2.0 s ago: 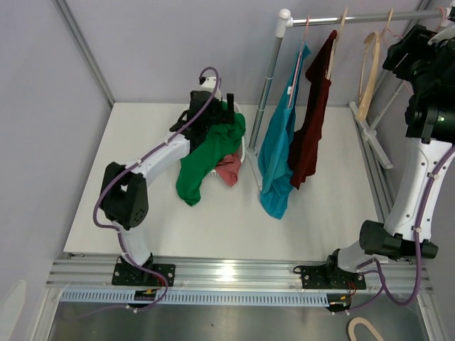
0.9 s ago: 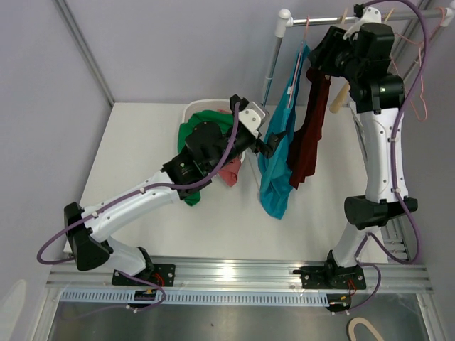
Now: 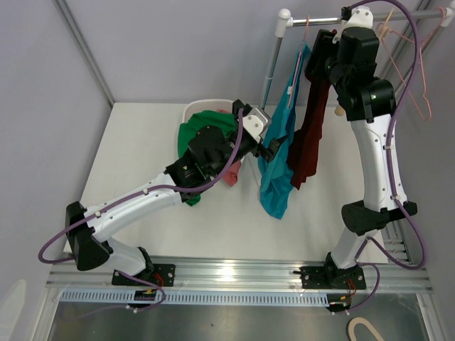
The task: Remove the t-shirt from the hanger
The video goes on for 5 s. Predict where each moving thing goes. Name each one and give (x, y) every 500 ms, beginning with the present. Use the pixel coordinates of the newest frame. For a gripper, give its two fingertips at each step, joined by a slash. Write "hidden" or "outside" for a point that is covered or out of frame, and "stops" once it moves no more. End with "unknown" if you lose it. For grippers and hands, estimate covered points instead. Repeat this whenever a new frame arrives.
dark red t-shirt: (310, 120) (310, 118) (311, 116) (313, 115) (311, 114) (310, 123) (315, 161) (307, 168) (305, 166) (302, 171) (301, 180)
teal t-shirt: (279, 146) (279, 146) (279, 146) (279, 146) (279, 145) (280, 144) (281, 146) (280, 142) (281, 135) stops
beige plastic hanger: (335, 48) (335, 48) (336, 48) (336, 47) (334, 48) (334, 65) (345, 110) (339, 127) (334, 130) stops
robot's left gripper: (265, 110)/(288, 135) (265, 112)/(288, 137) (265, 112)/(287, 136) (264, 111)/(287, 136) (264, 111)/(287, 136) (277, 130)/(299, 158) (272, 183)/(290, 215) (271, 206)/(291, 236) (289, 197)/(309, 225) (302, 202)/(302, 202) (297, 221)/(297, 221)
robot's right gripper: (309, 57)/(327, 60) (317, 58)/(336, 61) (327, 60)/(337, 62) (329, 60)/(334, 61) (330, 61)/(330, 61) (332, 79)/(332, 79) (343, 117)/(343, 117) (335, 134)/(335, 134) (330, 135)/(330, 135) (327, 134)/(327, 134) (329, 125)/(329, 125)

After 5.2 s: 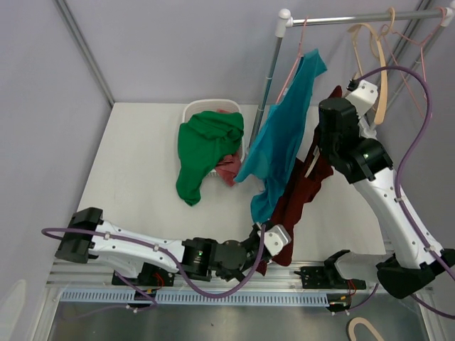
dark red t-shirt: (301, 183) (301, 177) (301, 163) (301, 164) (298, 168) (262, 165) (210, 145) (199, 108) (203, 92) (174, 105) (188, 101)
beige plastic hanger: (330, 129) (323, 133) (326, 149) (340, 159) (345, 152) (350, 123) (355, 89) (356, 70) (352, 62) (347, 58) (345, 61)
robot's left gripper: (290, 229)/(290, 229) (291, 225)/(291, 225) (302, 161)/(302, 161) (308, 142)/(308, 142) (299, 149)/(299, 149) (264, 121)/(264, 121) (197, 23)/(197, 23) outside outside outside (200, 18)/(200, 18)
robot's right gripper: (332, 119)/(332, 119) (327, 113)/(327, 113) (326, 140)/(327, 140) (341, 149)/(341, 149) (354, 143)/(354, 143) (351, 114)/(352, 114) (373, 76)/(373, 76) (366, 59)/(366, 59) (363, 45)/(363, 45) (354, 49)/(354, 49) (348, 56)/(348, 56)

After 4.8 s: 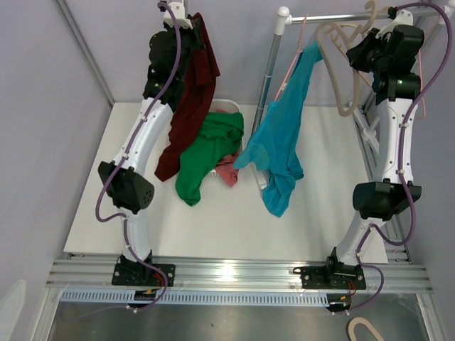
dark red t-shirt: (190, 103) (185, 97) (201, 108) (205, 95) (212, 96) (212, 136) (215, 141) (213, 142) stops
beige plastic hanger: (344, 61) (348, 61) (344, 66) (342, 67) (342, 67) (343, 67) (352, 62) stops
robot's left gripper: (199, 18)/(199, 18) (202, 14)/(202, 14) (222, 51)/(222, 51) (237, 16)/(237, 16) (233, 12)/(233, 12) (220, 111)/(220, 111) (206, 142)/(224, 138) (218, 119)/(244, 123) (218, 121)/(244, 130) (220, 121)/(247, 130) (221, 120)/(248, 131)
robot's right gripper: (349, 54)/(349, 54) (342, 65)/(350, 67) (332, 76)/(355, 81) (331, 73)/(359, 79) (328, 73)/(357, 78) (304, 61)/(330, 63) (271, 79)/(292, 81) (277, 72)/(293, 74) (285, 72)/(292, 73) (296, 71)/(298, 71) (297, 73)/(297, 73)

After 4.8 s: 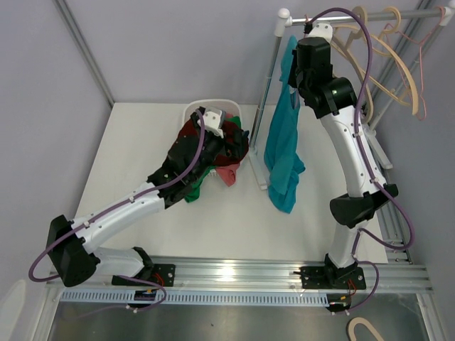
teal t-shirt: (284, 139) (284, 143) (285, 140) (284, 145) (283, 147) (283, 145) (285, 158) (283, 163) (282, 173) (270, 133) (206, 114)
beige plastic hanger: (353, 62) (353, 64) (350, 64) (345, 63) (342, 63) (341, 62) (342, 62) (344, 62) stops
pink wire hanger: (296, 66) (296, 65) (300, 77) (302, 85) (299, 88) (299, 86) (304, 85) (301, 106) (307, 116) (318, 85) (319, 70)
robot's left gripper: (221, 120)/(248, 131) (227, 123)/(253, 136) (243, 135)/(269, 154) (254, 161)/(278, 188) (268, 179)/(289, 204) (286, 176)/(287, 177) (284, 195)/(284, 195) (276, 178)/(276, 178) (276, 120)/(276, 120) (248, 57)/(248, 57) outside
robot's right gripper: (296, 72)/(300, 73) (296, 72)/(296, 72) (300, 75)/(300, 75) (302, 96)/(302, 96) (295, 93)/(295, 93) (294, 92)/(294, 92) (309, 78)/(309, 78) (295, 91)/(295, 91) (308, 107)/(308, 107) (317, 77)/(317, 77) (320, 62)/(320, 62)

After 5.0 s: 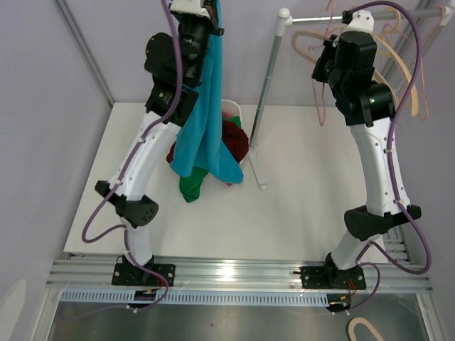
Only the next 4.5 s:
teal t-shirt: (205, 114) (212, 114) (217, 132) (216, 141) stops
pink wire hanger: (319, 70) (309, 74) (310, 78) (315, 80) (316, 80) (310, 68) (314, 76) (314, 76) (314, 72) (314, 70)
robot's left gripper: outside (208, 16)/(208, 16) (207, 102)/(207, 102) (213, 125)/(213, 125) (204, 131)/(211, 130) (196, 102)/(221, 101) (171, 97)/(202, 96) (160, 146)/(188, 146) (163, 179)/(188, 179) (166, 186)/(190, 186)
robot's right gripper: (319, 61)/(319, 61) (310, 68)/(310, 68) (310, 74)/(310, 74) (312, 75)/(312, 75) (313, 76)/(313, 76) (309, 75)/(319, 78) (310, 73)/(339, 79) (303, 122)/(331, 123) (287, 176)/(310, 176) (284, 183)/(307, 183)

